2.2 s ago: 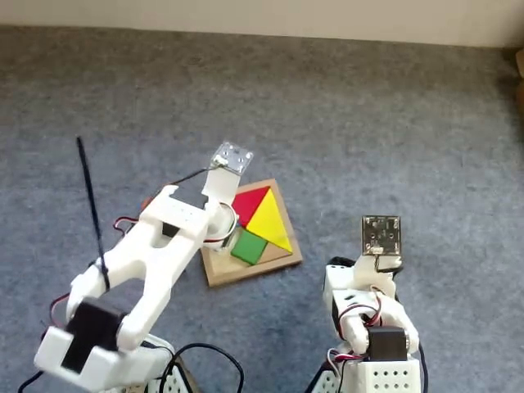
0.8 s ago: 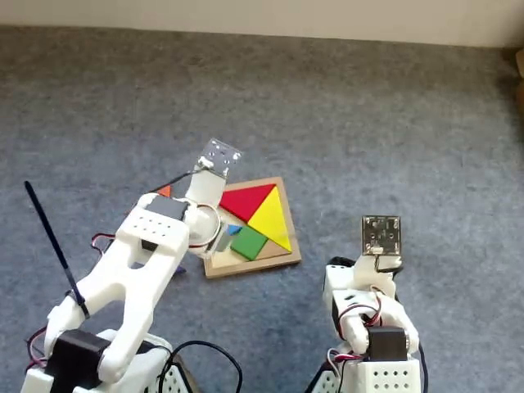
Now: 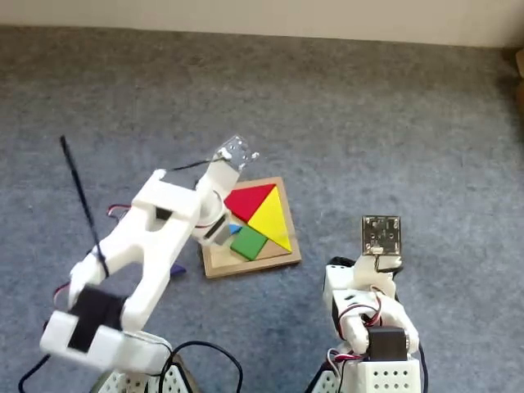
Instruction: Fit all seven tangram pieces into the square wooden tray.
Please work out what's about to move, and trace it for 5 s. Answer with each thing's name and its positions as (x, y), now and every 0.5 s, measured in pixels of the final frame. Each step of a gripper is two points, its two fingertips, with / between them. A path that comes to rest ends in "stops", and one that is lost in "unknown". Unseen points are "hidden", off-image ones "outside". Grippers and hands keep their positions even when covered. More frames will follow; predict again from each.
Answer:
small blue triangle: (229, 229) (233, 227) (233, 227) (233, 227) (231, 227) (217, 230) (212, 218) hidden hidden hidden hidden
left gripper: (224, 243)/(209, 230) (231, 242)/(212, 229) (231, 241)/(213, 228) (229, 241)/(213, 227) (230, 239)/(211, 224) (228, 239)/(213, 226) (221, 224)/(210, 213) (213, 254)/(201, 243) (210, 239)/(198, 229) (212, 240)/(200, 230) (206, 246)/(193, 237)

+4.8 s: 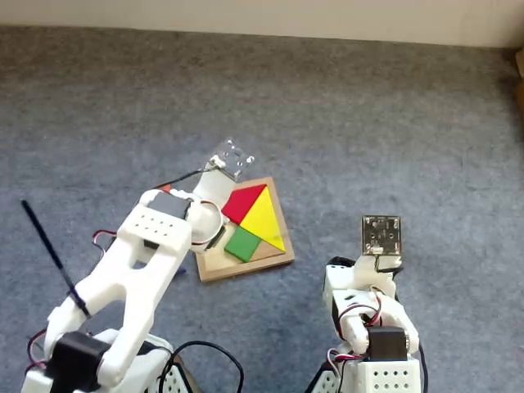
small blue triangle: hidden hidden hidden (218, 244) (218, 244) hidden hidden hidden hidden (226, 230) (226, 230)
left gripper: (206, 249)/(194, 239) (205, 243)/(192, 234) (204, 241)/(192, 232) (208, 249)/(195, 239) (210, 256)/(197, 244) (211, 257)/(199, 245) (214, 258)/(201, 246) (219, 257)/(205, 246) (229, 252)/(213, 240) (221, 236)/(195, 224) (185, 234)/(142, 217)

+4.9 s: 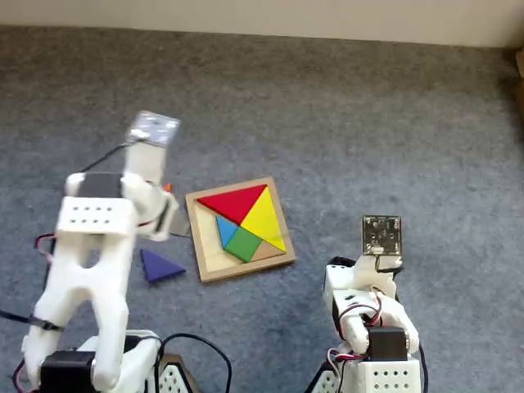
orange parallelogram: (156, 205) (156, 205) (156, 205) (156, 205) (156, 205) (153, 208) (140, 210) (192, 214) (199, 217) (207, 220) (210, 224)
left gripper: (188, 235)/(144, 220) (173, 228)/(133, 205) (173, 220)/(134, 198) (171, 214)/(136, 194) (172, 216)/(140, 195) (169, 214)/(146, 197) (153, 212)/(133, 198) (206, 212)/(182, 208) (215, 212)/(181, 216) (224, 213)/(181, 224) (228, 219)/(181, 233)

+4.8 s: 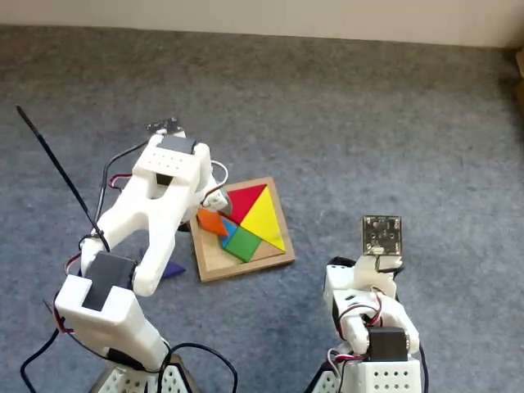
left gripper: (229, 213)/(181, 228) (226, 227)/(180, 241) (220, 230)/(176, 244) (209, 225)/(166, 241) (192, 235)/(155, 248) (170, 249)/(146, 256) (158, 250)/(141, 255) (160, 234)/(143, 240) (162, 217)/(145, 224) (178, 229)/(145, 250) (202, 217)/(147, 272)

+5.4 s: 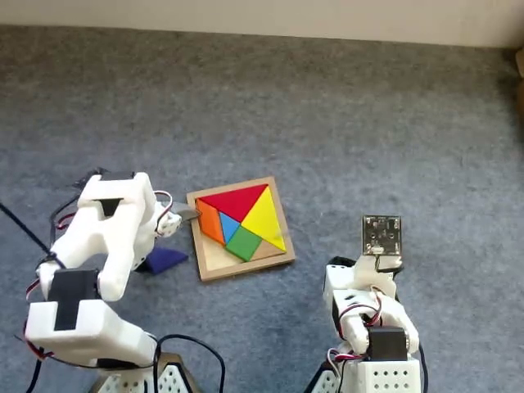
purple triangle: (161, 258) (174, 267) (178, 270) (178, 270) (178, 270) (178, 270) hidden hidden hidden hidden hidden
left gripper: (200, 214)/(147, 270) (174, 235)/(151, 257) (151, 245)/(144, 251) (137, 240)/(131, 246) (104, 264)/(96, 270) (87, 274)/(80, 280) (84, 277)/(78, 282) (82, 274)/(76, 280) (78, 276)/(72, 281) stops
right gripper: (365, 267)/(355, 265) (365, 267)/(355, 265) (365, 267)/(355, 265) (377, 260)/(367, 257) (361, 240)/(349, 241) (268, 238)/(258, 247) (195, 268)/(185, 284) (181, 260)/(168, 286) (182, 261)/(169, 285) (183, 261)/(171, 282) (183, 255)/(173, 274)

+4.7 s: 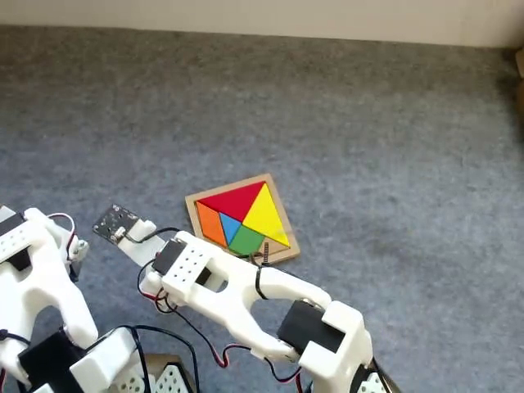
right gripper: (183, 261)/(172, 280) (184, 251)/(174, 270) (197, 245)/(187, 264) (220, 246)/(208, 264) (226, 247)/(215, 265) (226, 248)/(215, 266) (227, 248)/(215, 266) (228, 249)/(216, 268) (230, 249)/(218, 268) (234, 246)/(222, 265) (239, 240)/(226, 259)

